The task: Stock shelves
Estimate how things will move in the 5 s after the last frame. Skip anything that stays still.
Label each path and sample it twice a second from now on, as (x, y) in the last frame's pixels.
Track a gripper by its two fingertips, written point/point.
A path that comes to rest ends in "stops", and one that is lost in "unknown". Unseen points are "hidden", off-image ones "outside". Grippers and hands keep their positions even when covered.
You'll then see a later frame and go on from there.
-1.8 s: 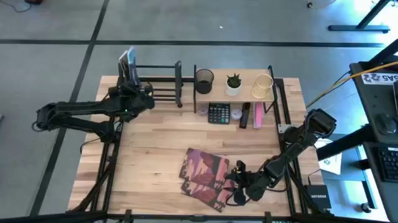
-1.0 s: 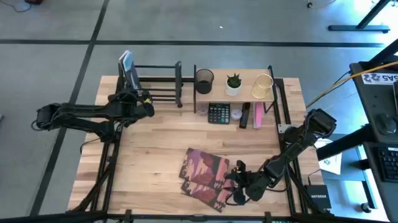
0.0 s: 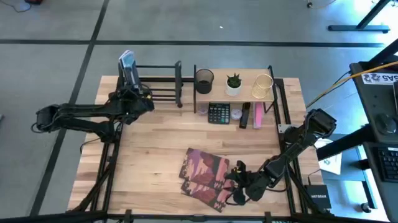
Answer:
left gripper: (129, 81)/(134, 80) (126, 75)/(136, 75) (128, 79)/(142, 79) (153, 119)/(160, 123) (175, 161)/(177, 166) (183, 178)/(183, 181) (182, 181)/(181, 185) (181, 180)/(181, 184) (180, 178)/(180, 184) (183, 174)/(183, 180) (187, 169)/(187, 174)
right gripper: (225, 177)/(226, 179) (225, 177)/(226, 179) (225, 177)/(226, 179) (225, 177)/(226, 179) (225, 176)/(226, 180) (225, 176)/(226, 183) (220, 175)/(222, 181) (218, 175)/(219, 180) (216, 175)/(217, 179) (213, 175)/(215, 178) (212, 174)/(213, 177)

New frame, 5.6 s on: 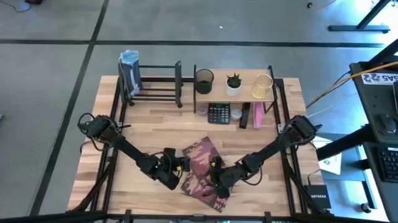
purple patterned book: (205, 161) (204, 162) (204, 163) (198, 165) (190, 167) (190, 167) (189, 167) (188, 168) (187, 169) (184, 176) (182, 179)
left gripper: (193, 162)/(193, 167) (191, 162)/(191, 169) (192, 163)/(191, 168) (189, 164)/(188, 168) (182, 166)/(182, 170) (180, 168)/(180, 173) (182, 168)/(182, 172) (183, 167)/(183, 172) (184, 168)/(184, 173) (179, 174)/(179, 178) (173, 177)/(173, 182)
right gripper: (210, 172)/(211, 175) (212, 170)/(214, 177) (216, 170)/(218, 177) (217, 171)/(221, 177) (217, 171)/(221, 177) (215, 170)/(219, 177) (212, 171)/(217, 177) (210, 172)/(214, 177) stops

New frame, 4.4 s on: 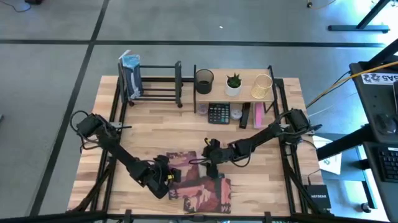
purple patterned book: (184, 175) (182, 179) (183, 178) (183, 178) (182, 178) (183, 177) (180, 156) (163, 110) (147, 70) (142, 68) (139, 71)
left gripper: (180, 173)/(180, 177) (173, 178)/(173, 182) (172, 177)/(172, 182) (173, 181)/(173, 187) (177, 182)/(177, 187) (177, 180)/(177, 184) (173, 163)/(174, 166) (160, 120)/(162, 121) (146, 77)/(149, 77) (140, 69)/(143, 70) (138, 67)/(141, 68)
right gripper: (208, 173)/(212, 178) (208, 173)/(212, 178) (206, 173)/(211, 178) (199, 170)/(203, 178) (195, 171)/(198, 177) (197, 170)/(200, 177) (204, 166)/(208, 174) (212, 164)/(216, 172) (212, 170)/(216, 177) stops

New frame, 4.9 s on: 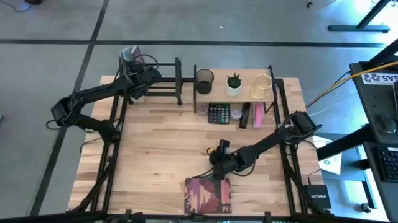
purple patterned book: (208, 195) (208, 195) (208, 195) (208, 195) (208, 195) (208, 195) (208, 195) (208, 195) (208, 195) (206, 193) (196, 177)
left gripper: (138, 67)/(141, 68) (137, 69)/(141, 69) (137, 71)/(141, 71) (134, 70)/(142, 72) (136, 73)/(146, 75) (146, 81)/(152, 84) (144, 82)/(151, 85) (142, 97)/(154, 100) (171, 155)/(178, 157) (187, 186)/(194, 190) (181, 177)/(188, 181)
right gripper: (212, 172)/(216, 178) (212, 173)/(216, 179) (211, 175)/(216, 181) (211, 175)/(216, 181) (211, 175)/(216, 181) (211, 175)/(216, 181) (211, 175)/(216, 181) (219, 182)/(224, 190) (225, 200)/(229, 208) (219, 202)/(222, 208) (210, 191)/(213, 195)

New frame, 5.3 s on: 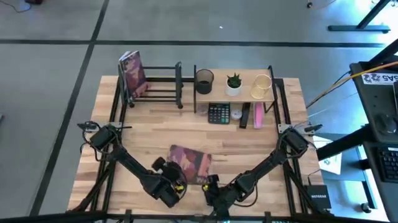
purple patterned book: (188, 165) (183, 164) (183, 166) (185, 172) (185, 175) (184, 175) (183, 175) (178, 165) (170, 116) (160, 75) (149, 71)
left gripper: (175, 167)/(181, 171) (171, 176)/(178, 182) (170, 175)/(178, 183) (169, 175)/(177, 185) (173, 182)/(180, 189) (177, 184)/(182, 189) (177, 183)/(180, 186) (170, 175)/(173, 177) (164, 127)/(167, 129) (156, 86)/(159, 87) (147, 79)/(150, 80)
right gripper: (204, 184)/(208, 185) (199, 168)/(202, 176) (196, 167)/(198, 174) (197, 172)/(199, 176) (198, 173)/(200, 177) (195, 173)/(197, 177) (194, 172)/(197, 178) (206, 168)/(210, 177) (212, 171)/(216, 181) (214, 172)/(218, 182) (202, 163)/(206, 173)

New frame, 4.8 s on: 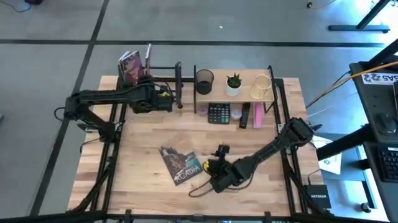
purple patterned book: (148, 68) (149, 76) (141, 74) stops
Acadia book: (181, 165) (181, 165) (181, 165) (181, 165) (181, 165) (182, 166) (183, 167) (184, 166) (185, 163) stops
left gripper: (146, 77)/(149, 77) (147, 82)/(151, 83) (139, 81)/(146, 82) (138, 86)/(147, 87) (136, 91)/(148, 93) (153, 133)/(162, 141) (167, 162)/(172, 173) (174, 168)/(176, 179) (176, 167)/(179, 177) (180, 164)/(183, 174) (179, 165)/(181, 175)
right gripper: (205, 165)/(208, 175) (199, 160)/(203, 170) (198, 162)/(203, 172) (198, 162)/(202, 172) (197, 163)/(201, 173) (197, 165)/(200, 175) (200, 163)/(203, 174) (202, 160)/(205, 171) (200, 159)/(203, 170) stops

